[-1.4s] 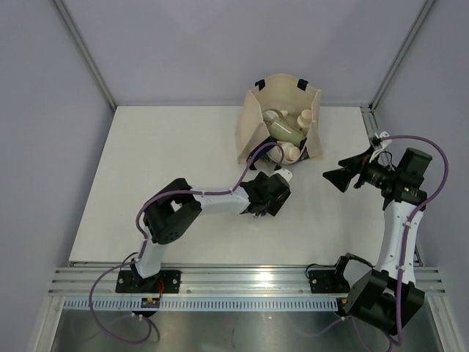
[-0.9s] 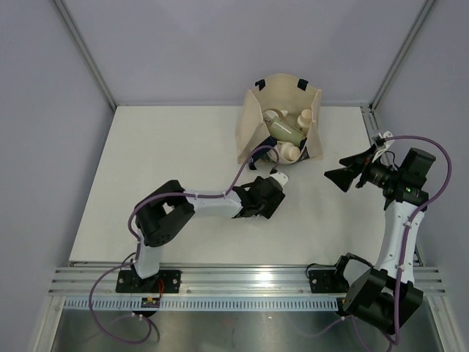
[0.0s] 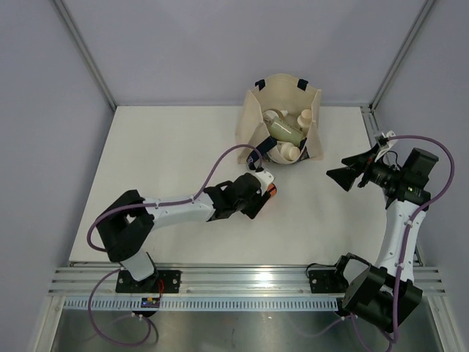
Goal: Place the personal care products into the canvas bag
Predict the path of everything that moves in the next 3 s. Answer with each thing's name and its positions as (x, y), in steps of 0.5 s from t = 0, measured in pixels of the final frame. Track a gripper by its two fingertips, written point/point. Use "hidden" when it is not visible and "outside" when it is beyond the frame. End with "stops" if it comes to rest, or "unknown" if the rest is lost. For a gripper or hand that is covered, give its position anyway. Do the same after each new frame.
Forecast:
orange bottle with blue pump cap: (265, 199) (266, 199) (264, 198) (262, 185) (276, 139) (294, 109) (290, 130)
robot's left gripper: (248, 198)/(259, 207) (252, 194)/(267, 207) (262, 191)/(268, 197) (249, 192)/(261, 198) (276, 134)/(289, 138) (282, 113)/(294, 116) (277, 106)/(300, 113)

